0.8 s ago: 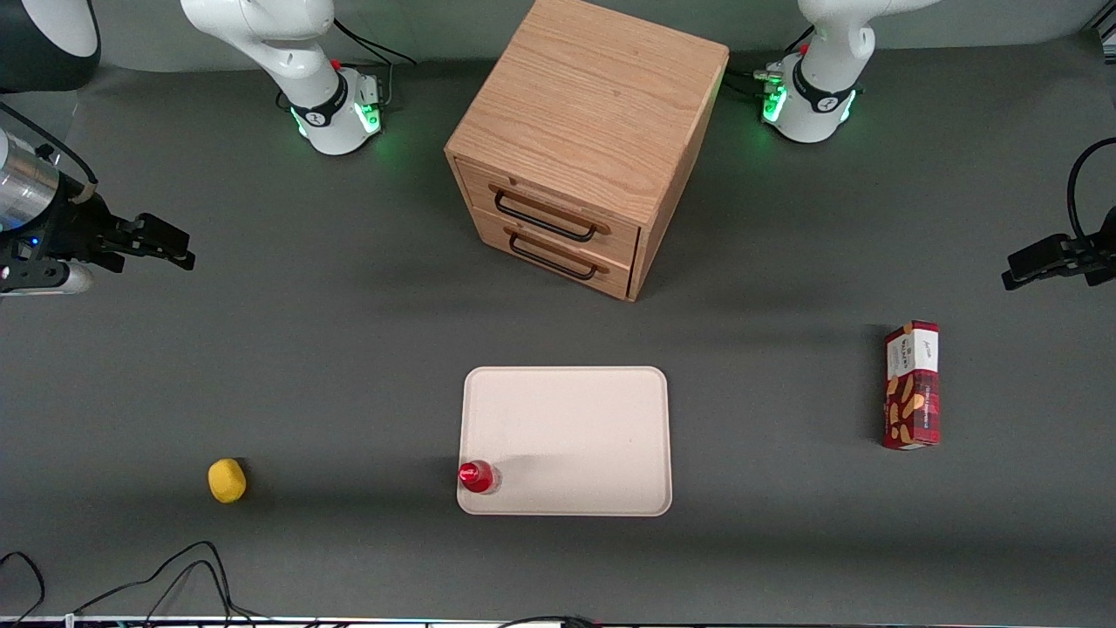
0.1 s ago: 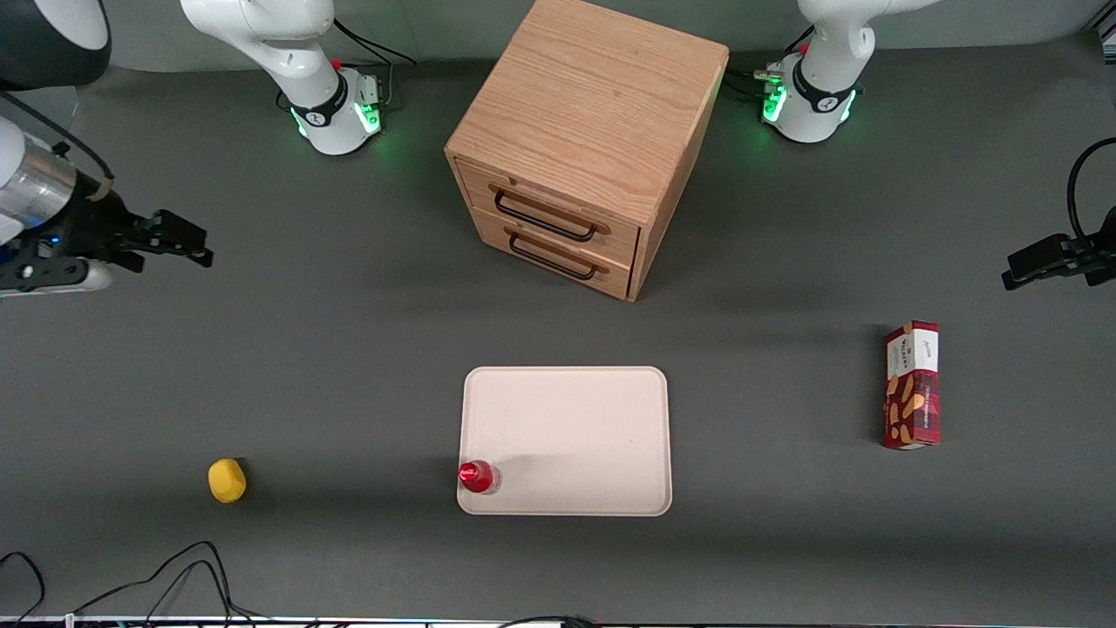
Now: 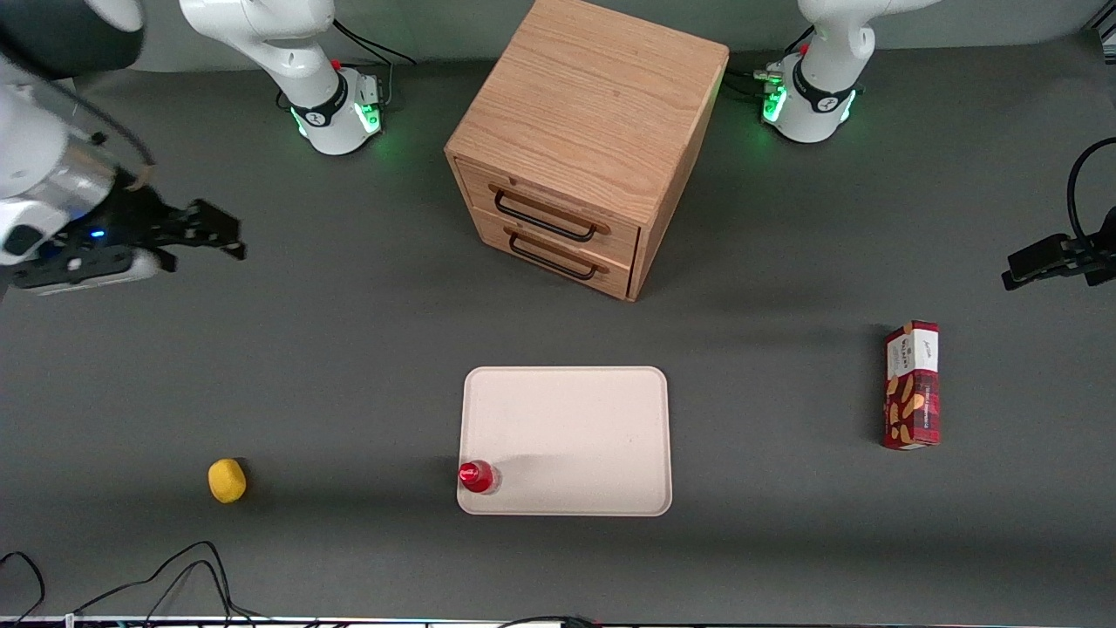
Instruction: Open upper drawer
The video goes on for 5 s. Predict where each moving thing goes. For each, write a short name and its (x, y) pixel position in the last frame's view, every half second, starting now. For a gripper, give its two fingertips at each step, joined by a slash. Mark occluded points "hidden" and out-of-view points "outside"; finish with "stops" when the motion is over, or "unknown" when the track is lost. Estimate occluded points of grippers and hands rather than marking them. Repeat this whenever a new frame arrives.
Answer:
wooden upper drawer with black handle: (581, 148) (581, 148) (581, 148) (581, 148) (581, 148) (581, 148) (581, 148) (581, 148) (570, 168) (560, 189) (550, 209)
gripper: (185, 266)/(248, 254) (373, 218)/(431, 181) (482, 206)/(527, 160) (496, 238)/(531, 188) (508, 259)/(539, 211) (510, 258)/(540, 212) (512, 267)/(539, 221) (513, 270)/(540, 223) (507, 291)/(534, 245) (490, 310)/(520, 265) (471, 333)/(502, 288)

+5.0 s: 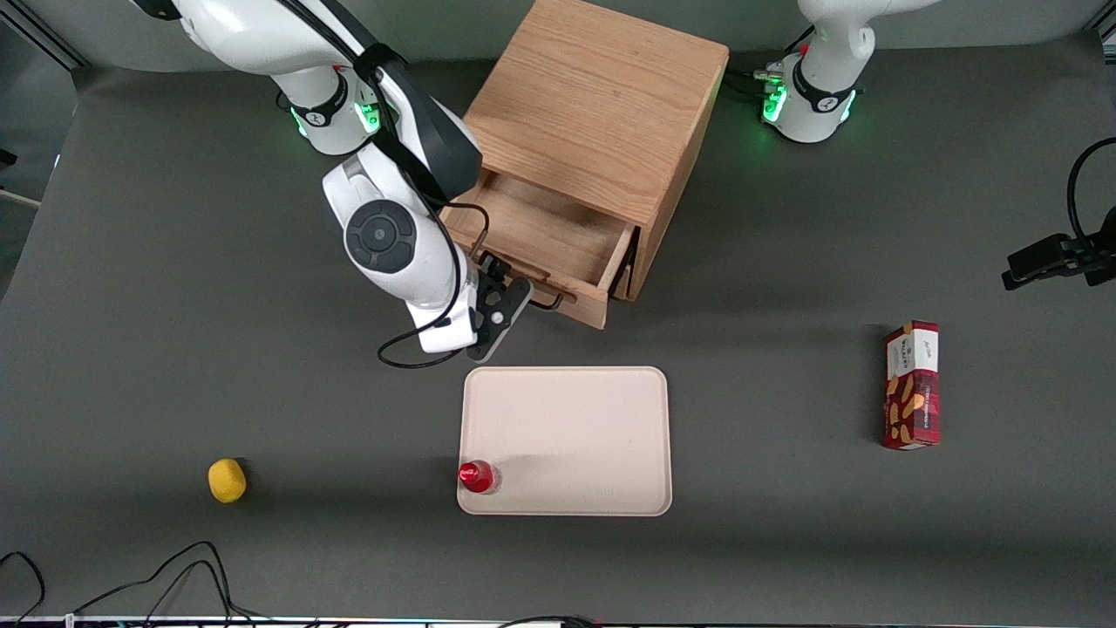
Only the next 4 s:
wooden upper drawer with black handle: (549, 209) (538, 231) (528, 253) (519, 270) (515, 277) stops
gripper: (471, 334)/(502, 288) (447, 358)/(479, 312) (423, 385)/(457, 339) (423, 400)/(459, 353) (417, 408)/(454, 361) (415, 411)/(453, 364) (362, 403)/(408, 353) (128, 318)/(185, 296) (91, 251)/(149, 263)

